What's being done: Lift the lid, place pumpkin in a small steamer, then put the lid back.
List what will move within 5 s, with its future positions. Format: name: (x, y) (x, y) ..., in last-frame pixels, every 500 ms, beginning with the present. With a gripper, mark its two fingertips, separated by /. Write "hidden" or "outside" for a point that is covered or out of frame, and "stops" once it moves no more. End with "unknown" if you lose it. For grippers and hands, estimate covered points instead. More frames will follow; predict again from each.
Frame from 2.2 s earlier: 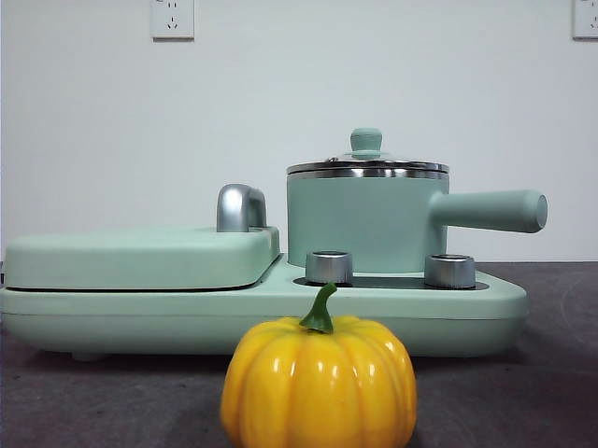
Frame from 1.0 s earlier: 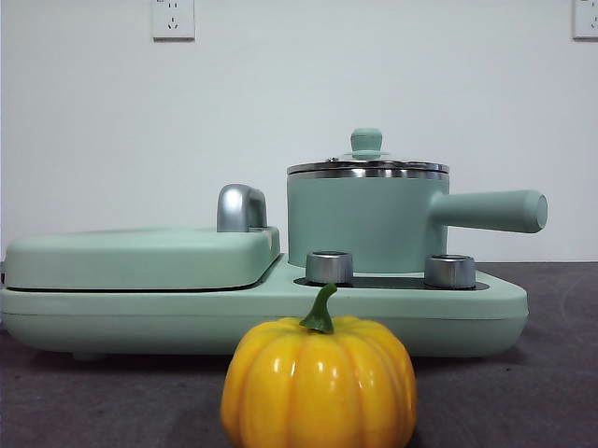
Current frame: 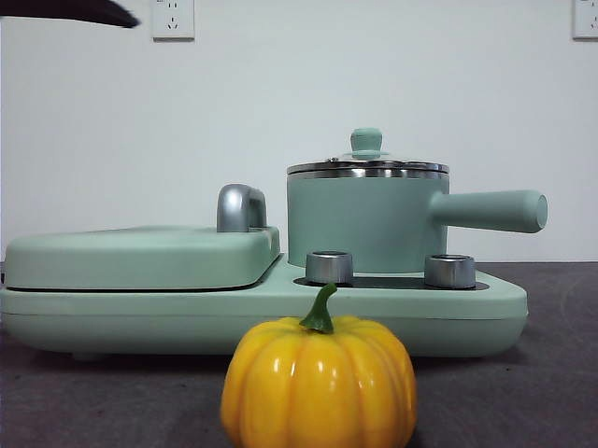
glass lid with green knob: (367, 160) (367, 160) (367, 160) (367, 160) (367, 160) (367, 160) (367, 160) (367, 159) (361, 139) (314, 50) (226, 42)
left gripper: (138, 23)/(182, 0) (241, 44)/(295, 9) (311, 86)/(372, 46) (334, 129)/(396, 106) (351, 152)/(412, 140) (353, 153)/(407, 145) (356, 151)/(397, 148) (358, 151)/(390, 150) (351, 129)/(384, 126) (304, 31)/(339, 22) (221, 18)/(253, 11)

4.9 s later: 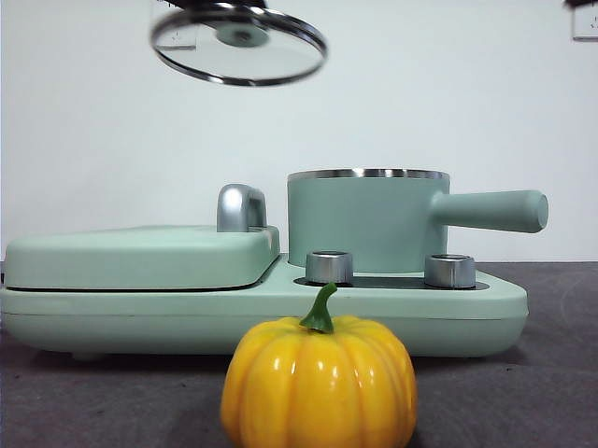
glass lid with green knob: (239, 44) (173, 36) (142, 40) (136, 42) stops
yellow toy pumpkin: (319, 385) (319, 385) (319, 385) (319, 385) (320, 385) (325, 383) (321, 235) (336, 104) (362, 119) hidden hidden
left gripper: (234, 21)/(266, 13) (170, 9)/(201, 4) (144, 14)/(174, 10) (137, 17)/(167, 14) stops
right gripper: (514, 0)/(566, 5) (386, 24)/(467, 132) (301, 169)/(414, 226) (250, 295)/(391, 311) (242, 395)/(383, 373) (233, 417)/(368, 381) (232, 244)/(363, 225) (277, 108)/(376, 105) (316, 119)/(397, 120) (326, 164)/(400, 172) (332, 206)/(402, 214)

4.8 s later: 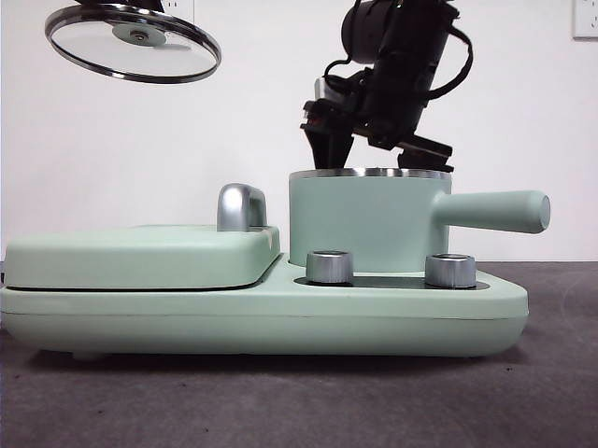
glass lid with green knob: (133, 43) (133, 43) (133, 43) (135, 43) (164, 61) (246, 86) (341, 108) (362, 133) (369, 151) (371, 156) (370, 157)
left gripper: (135, 18)/(164, 15) (135, 18)/(164, 15) (135, 18)/(164, 15) (137, 18)/(167, 15) (163, 38)/(194, 33) (237, 65)/(269, 56) (325, 94)/(363, 83) (349, 120)/(384, 113) (359, 141)/(391, 138) (360, 149)/(392, 147) (359, 150)/(391, 148)
right gripper: (330, 198)/(400, 210) (334, 220)/(406, 221) (331, 216)/(408, 217) (380, 130)/(454, 133) outside outside outside outside outside outside outside

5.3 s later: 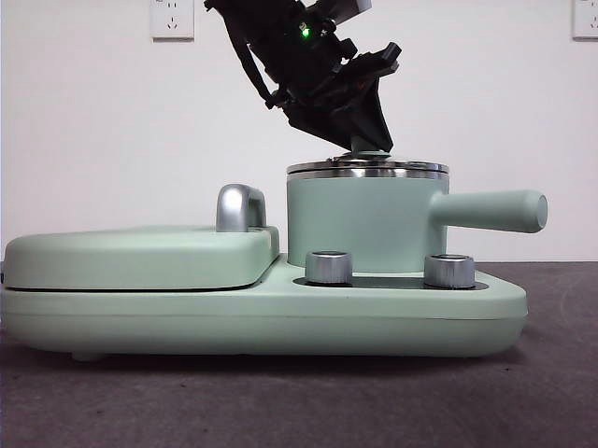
left gripper: (357, 151)/(390, 150) (349, 127)/(410, 119) (316, 70)/(386, 43) outside outside outside outside outside outside outside outside

